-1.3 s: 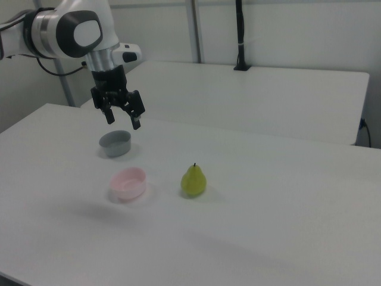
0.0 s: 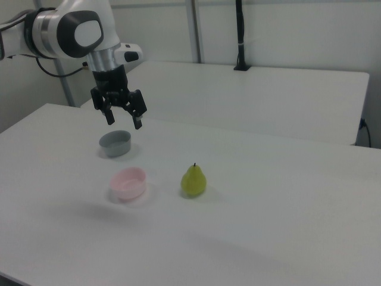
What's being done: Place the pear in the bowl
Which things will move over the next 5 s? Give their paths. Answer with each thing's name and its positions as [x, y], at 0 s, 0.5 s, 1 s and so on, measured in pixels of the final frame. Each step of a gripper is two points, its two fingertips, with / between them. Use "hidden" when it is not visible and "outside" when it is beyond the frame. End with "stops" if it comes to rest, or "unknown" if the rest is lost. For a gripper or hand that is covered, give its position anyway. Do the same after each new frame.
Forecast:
green pear: [193, 181] [193, 181] [193, 181] [193, 181] [193, 181] [194, 181] [194, 180] [194, 179] [174, 165] [154, 151] [135, 138]
gripper: [138, 128]/[113, 124] [154, 130]/[127, 127] [181, 143]/[154, 140] [196, 162]/[170, 159] [205, 176]/[179, 174] [206, 180]/[180, 178] [204, 182]/[185, 181] [204, 180]/[185, 178] [197, 156]/[177, 155] [184, 140]/[164, 138] [143, 139]/[124, 138]

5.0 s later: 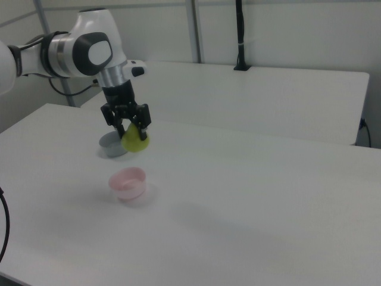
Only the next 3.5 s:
green pear: [135, 137] [122, 157] [128, 167] [128, 171] [129, 174] [130, 177] [131, 179] [132, 181]
gripper: [144, 139]/[125, 138] [130, 158]/[112, 157] [136, 169]/[118, 168] [135, 175]/[117, 174] [137, 173]/[116, 172] [139, 168]/[115, 166] [138, 158]/[114, 156] [143, 131]/[118, 128]

